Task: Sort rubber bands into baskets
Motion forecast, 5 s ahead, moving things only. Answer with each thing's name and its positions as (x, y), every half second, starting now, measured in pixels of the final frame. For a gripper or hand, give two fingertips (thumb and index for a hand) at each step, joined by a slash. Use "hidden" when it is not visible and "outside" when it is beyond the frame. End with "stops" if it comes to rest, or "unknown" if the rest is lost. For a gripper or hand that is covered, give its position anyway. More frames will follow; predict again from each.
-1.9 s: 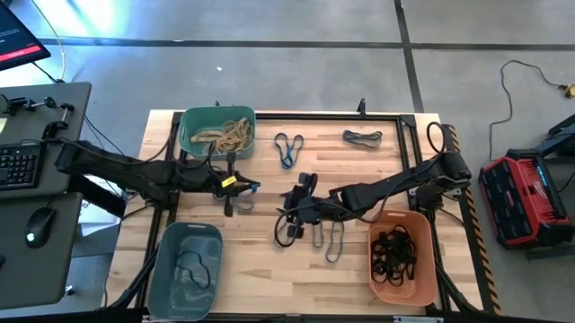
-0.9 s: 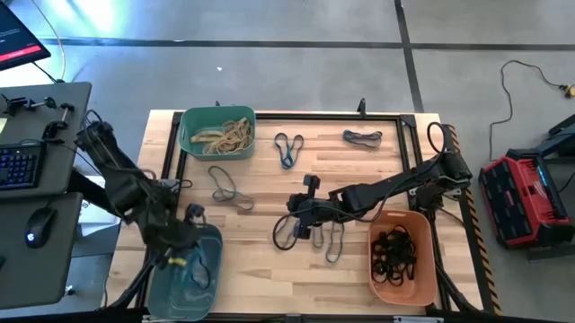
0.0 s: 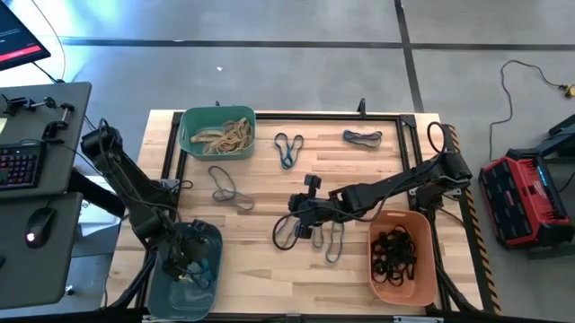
blue rubber band: (203, 271) (203, 270) (201, 268) (197, 263) (194, 259) hidden (191, 257) stops
blue rubber band: (317, 229) (317, 229) (317, 229) (317, 229) hidden (320, 232) (317, 235) (285, 226) (272, 225) stops
robot's left gripper: (202, 258)/(202, 258) (201, 259)/(200, 263) (203, 262)/(199, 268) (205, 259)/(203, 266) (216, 266)/(216, 267) (223, 268)/(223, 268) (231, 259)/(231, 259) (245, 236)/(244, 240) (257, 224)/(255, 233) (268, 224)/(266, 233) (269, 224)/(269, 229)
robot's right gripper: (289, 204)/(289, 204) (290, 204)/(290, 204) (291, 205)/(291, 205) (303, 216)/(303, 214) (309, 220)/(315, 213) (316, 220)/(322, 213) (310, 219)/(310, 219) (291, 218)/(291, 218) (275, 218)/(275, 218) stops

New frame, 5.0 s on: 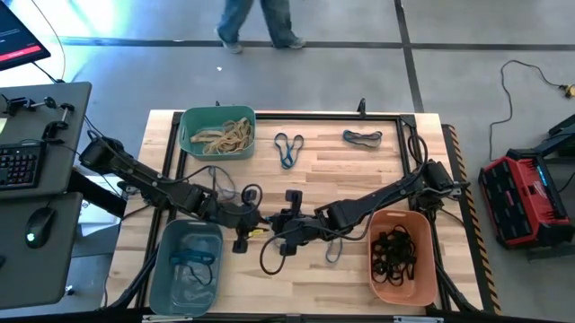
blue rubber band: (271, 223) (271, 223) (271, 223) (272, 223) (270, 223) (249, 233) (230, 245) (214, 258) (201, 268) stops
robot's left gripper: (269, 224)/(269, 229) (268, 222)/(267, 226) (269, 215)/(267, 225) (270, 219)/(270, 223) (263, 217)/(263, 217) (241, 220)/(241, 220) (205, 250)/(205, 250) (191, 257)/(191, 257) (190, 267)/(190, 268) (190, 262)/(187, 271) (191, 247)/(188, 258)
robot's right gripper: (270, 219)/(270, 219) (271, 220)/(271, 220) (271, 221)/(271, 221) (271, 222)/(271, 222) (274, 230)/(276, 218) (287, 222)/(287, 221) (290, 215)/(290, 215) (290, 215)/(290, 215) (290, 215)/(290, 215) (290, 219)/(290, 219) (286, 214)/(286, 214)

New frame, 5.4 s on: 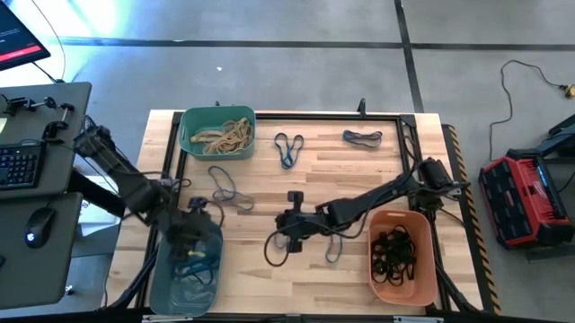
grey-blue rubber band: (234, 199) (234, 199) (234, 199) (234, 199) (234, 199) hidden hidden hidden (199, 259) (200, 262) (201, 265)
robot's left gripper: (208, 236)/(207, 239) (230, 219)/(230, 220) (249, 210)/(246, 217) (254, 199)/(249, 212) (251, 199)/(247, 210) (248, 207)/(248, 207) (242, 208)/(242, 208) (212, 247)/(212, 247) (209, 259)/(209, 259) (194, 257)/(194, 257) (197, 262)/(193, 270)
robot's right gripper: (276, 220)/(276, 220) (294, 206)/(294, 206) (303, 207)/(303, 207) stops

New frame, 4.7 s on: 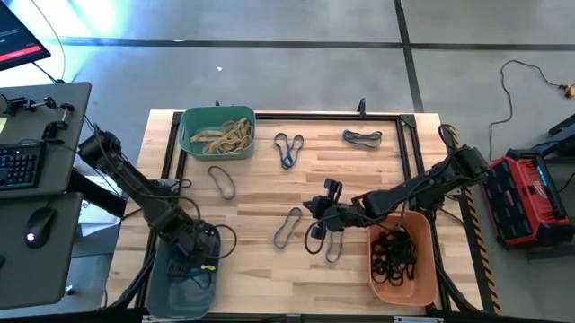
robot's left gripper: (194, 258)/(192, 261) (203, 262)/(199, 271) (238, 223)/(238, 223) (263, 189)/(263, 189) (277, 166)/(277, 168) (285, 156)/(282, 164) (285, 156)/(282, 163) (281, 158)/(278, 164) (279, 161)/(279, 162) (273, 172)/(273, 172) (236, 214)/(236, 214)

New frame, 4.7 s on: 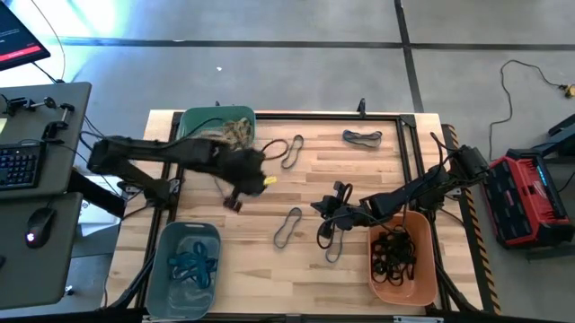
blue rubber band: hidden hidden (213, 241) (207, 246) (201, 250) (197, 252) (195, 252) stops
robot's left gripper: (261, 188)/(261, 188) (221, 230)/(221, 230) (200, 254)/(200, 254) (186, 261)/(186, 261) (181, 268)/(181, 268) (181, 270)/(181, 273) (206, 272)/(204, 277) (230, 264)/(230, 264) (247, 246)/(247, 246) (252, 235)/(252, 235) (252, 235)/(252, 235)
robot's right gripper: (311, 205)/(311, 205) (311, 205)/(311, 205) (311, 205)/(311, 205) (310, 205)/(310, 205) (310, 205)/(310, 205) (310, 205)/(310, 205) (306, 200)/(306, 200) (328, 171)/(333, 165) (341, 141)/(349, 137) (347, 137)/(354, 133) (348, 134)/(353, 130)

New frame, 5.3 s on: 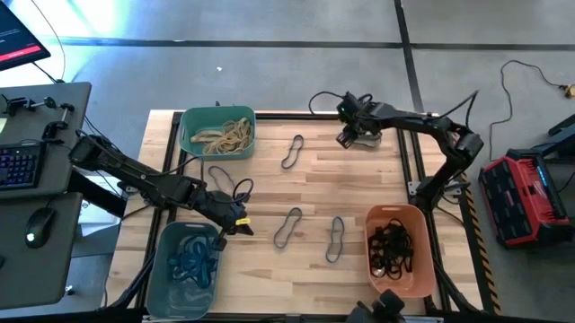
blue rubber band: (361, 139) (361, 139) (361, 139) (358, 139) (351, 140) (331, 155) (307, 178) (293, 199) (279, 210) stops
human hand: outside (380, 315)/(386, 306) (375, 310)/(382, 301) (374, 316)/(381, 309) (374, 321)/(380, 317) outside outside outside outside outside outside
robot's left gripper: (252, 235)/(252, 235) (251, 234)/(251, 234) (250, 234)/(250, 234) (250, 234)/(250, 234) (250, 234)/(250, 234) (254, 226)/(254, 226) (261, 217)/(260, 223) (270, 209)/(268, 221) (278, 202)/(277, 217) (284, 207)/(282, 222) (282, 212)/(282, 213)
robot's right gripper: (350, 131)/(355, 126) (346, 138)/(349, 129) (348, 138)/(349, 130) (348, 134)/(348, 134) (342, 132)/(342, 132) (331, 137)/(331, 137) (309, 162)/(309, 162) (290, 190)/(290, 190) (281, 201)/(281, 201) (278, 205)/(278, 205) (279, 207)/(280, 204)

